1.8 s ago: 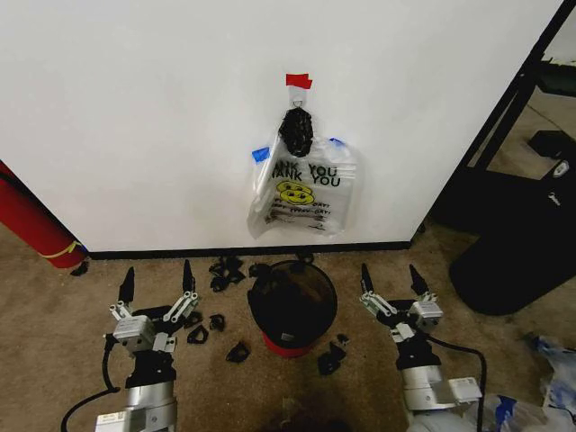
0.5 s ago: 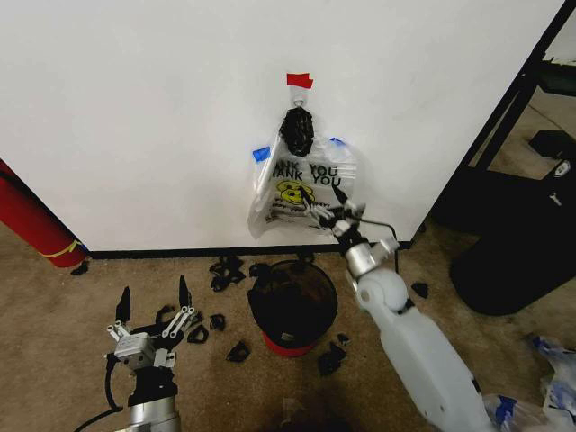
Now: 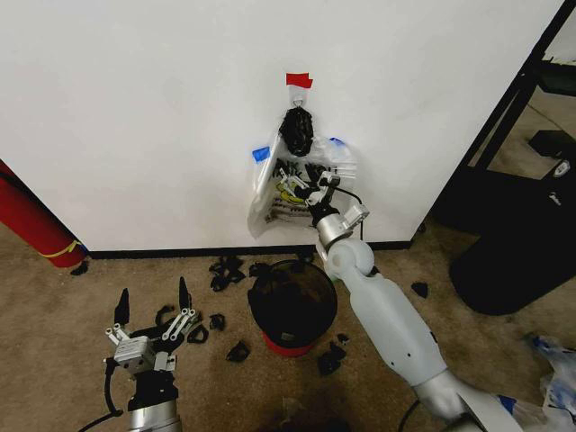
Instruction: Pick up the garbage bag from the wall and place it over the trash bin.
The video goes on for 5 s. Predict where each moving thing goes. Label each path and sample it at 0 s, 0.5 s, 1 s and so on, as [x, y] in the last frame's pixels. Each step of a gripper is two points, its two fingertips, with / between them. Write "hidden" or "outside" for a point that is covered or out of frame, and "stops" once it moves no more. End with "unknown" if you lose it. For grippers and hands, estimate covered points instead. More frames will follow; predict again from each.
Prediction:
robot's left gripper: [127, 291]/[179, 279] [123, 293]/[175, 280] [128, 294]/[179, 281] [134, 291]/[184, 280] [131, 291]/[182, 279] [130, 289]/[182, 277] [126, 290]/[177, 278] [119, 286]/[170, 273] [116, 284]/[167, 270] [123, 285]/[173, 272] [128, 286]/[178, 273]
robot's right gripper: [303, 165]/[280, 161] [300, 158]/[278, 151] [299, 151]/[279, 146] [294, 147]/[287, 145] [288, 154]/[285, 153] [314, 156]/[298, 153] [301, 153]/[288, 149] [303, 146]/[298, 144] [301, 146]/[300, 146] [310, 168]/[310, 168] [318, 198]/[318, 198]

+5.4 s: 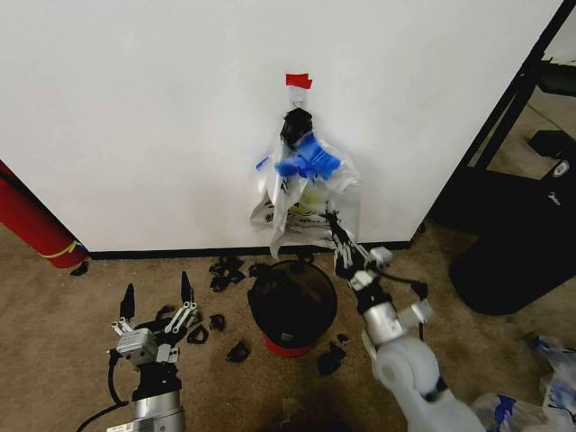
translucent plastic bag with blue handles: [311, 191] [307, 189] [304, 188] [305, 188] [305, 187] [306, 188] [308, 190] [317, 197] [328, 205] [338, 213] [323, 208]
robot's left gripper: [132, 285]/[182, 273] [140, 285]/[188, 274] [140, 283]/[188, 272] [138, 285]/[186, 274] [130, 281]/[181, 269] [131, 281]/[180, 269] [133, 281]/[182, 270] [141, 279]/[189, 268] [141, 280]/[189, 269] [146, 279]/[194, 269] [186, 240]/[229, 236]
robot's right gripper: [332, 225]/[332, 225] [346, 265]/[346, 265] [363, 299]/[363, 299] [342, 248]/[332, 247] [317, 231]/[299, 227] [307, 229]/[305, 228] [312, 234]/[312, 234] [326, 267]/[326, 268] [340, 294]/[340, 294] [352, 303]/[352, 303] [335, 269]/[335, 269]

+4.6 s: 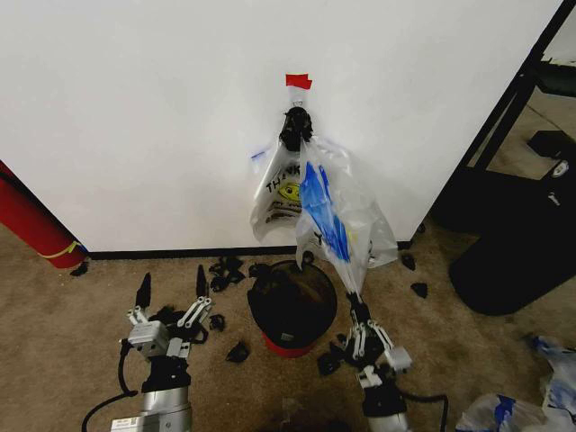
translucent plastic bag with blue handles: [340, 214] [319, 206] [311, 203] [312, 204] [310, 205] [307, 207] [304, 209] [301, 207] [300, 206] [298, 208] [296, 212]
robot's left gripper: [149, 276]/[197, 268] [199, 234]/[240, 231] [274, 197]/[309, 191] [271, 201]/[296, 196] [283, 200]/[288, 199] [275, 191]/[276, 191] [269, 197]/[269, 197] [276, 195]/[276, 195] [275, 194]/[275, 194] [276, 197]/[276, 197] [259, 204]/[259, 204]
robot's right gripper: [353, 298]/[353, 298] [333, 266]/[332, 266] [332, 261]/[331, 261] [335, 262]/[335, 262] [335, 263]/[335, 263] [342, 262]/[336, 264] [387, 249]/[357, 256] [357, 204]/[323, 227] [307, 210]/[285, 227] [290, 207]/[283, 212] [315, 208]/[315, 209]

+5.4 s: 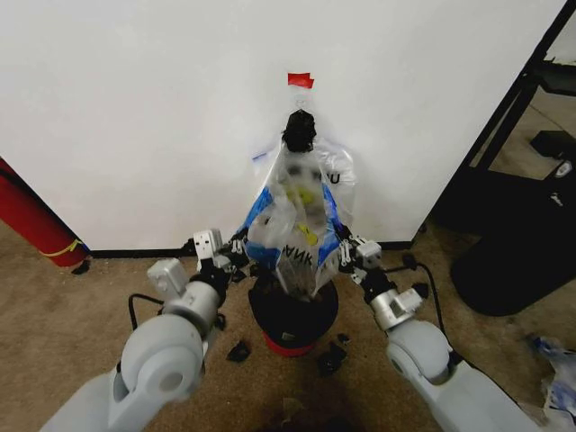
translucent plastic bag with blue handles: [294, 225] [305, 241] [300, 227] [306, 228] [301, 257] [287, 264] [291, 278] [293, 293] [295, 309] [299, 316] [297, 317]
robot's left gripper: [246, 231]/[246, 231] [245, 232]/[245, 232] [205, 213]/[206, 213] [198, 189]/[198, 189] [225, 213]/[225, 213] [225, 219]/[225, 219] [230, 260]/[231, 260] [223, 281]/[224, 281] [220, 306]/[220, 306] [223, 329]/[223, 329] [227, 338]/[228, 338]
robot's right gripper: [335, 224]/[335, 224] [366, 228]/[366, 228] [384, 201]/[384, 201] [406, 196]/[406, 196] [365, 221]/[365, 221] [333, 252]/[333, 252] [347, 273]/[347, 273] [352, 288]/[352, 288] [365, 304]/[365, 304] [376, 314]/[376, 314] [367, 315]/[367, 315]

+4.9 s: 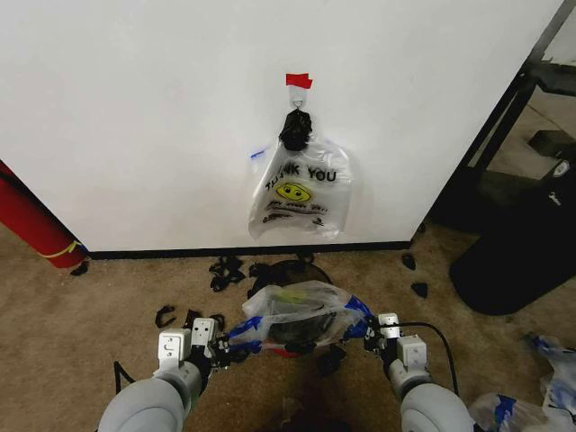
translucent plastic bag with blue handles: [298, 317] [294, 317] [294, 316] [296, 316] [296, 317] [296, 317] [296, 317] [296, 317] [303, 307] [310, 297] [298, 296]
black mesh trash bin with red base: [292, 307] [292, 307] [292, 307] [292, 307] [292, 307] [292, 307] [292, 307] [292, 307] [296, 300] [299, 293] [285, 291]
robot's left gripper: [227, 337]/[227, 337] [226, 339]/[226, 339] [227, 344]/[227, 344] [222, 331]/[231, 332] [196, 350]/[230, 351] [210, 276]/[249, 277] [252, 254]/[283, 261] [271, 262]/[295, 268] [282, 273]/[290, 275] [284, 270]/[284, 270] [245, 273]/[246, 273]
robot's right gripper: [368, 317]/[368, 317] [361, 308]/[361, 308] [357, 305]/[357, 306] [371, 300]/[363, 301] [394, 314]/[364, 321] [416, 278]/[375, 283] [518, 285]/[466, 277] [545, 311]/[486, 302] [556, 301]/[498, 290] [558, 304]/[500, 292] [514, 300]/[464, 288]

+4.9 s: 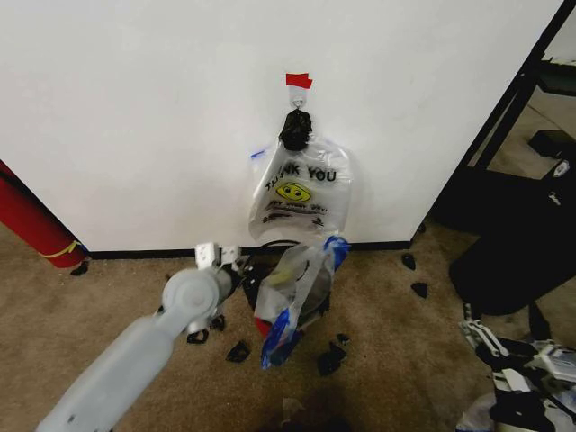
translucent plastic bag with blue handles: [299, 295] [294, 297] [289, 304] [288, 307] [288, 308] [288, 308] [288, 308] [288, 308] [289, 308] [291, 308] [296, 309]
black mesh trash bin with red base: [286, 291] [282, 294] [279, 300] stops
robot's left gripper: [255, 268]/[255, 268] [244, 279]/[244, 279] [243, 289]/[245, 288] [225, 280]/[244, 276] [182, 243]/[222, 242] [200, 246]/[238, 245] [205, 242]/[244, 244] stops
robot's right gripper: [528, 302]/[476, 290] [482, 290]/[432, 282] [467, 292]/[418, 284] [450, 287]/[404, 282] [382, 328]/[347, 327] [361, 335]/[328, 341] [350, 327]/[320, 331] [341, 325]/[312, 330] [339, 322]/[309, 326] [348, 326]/[318, 327] [349, 336]/[321, 331]

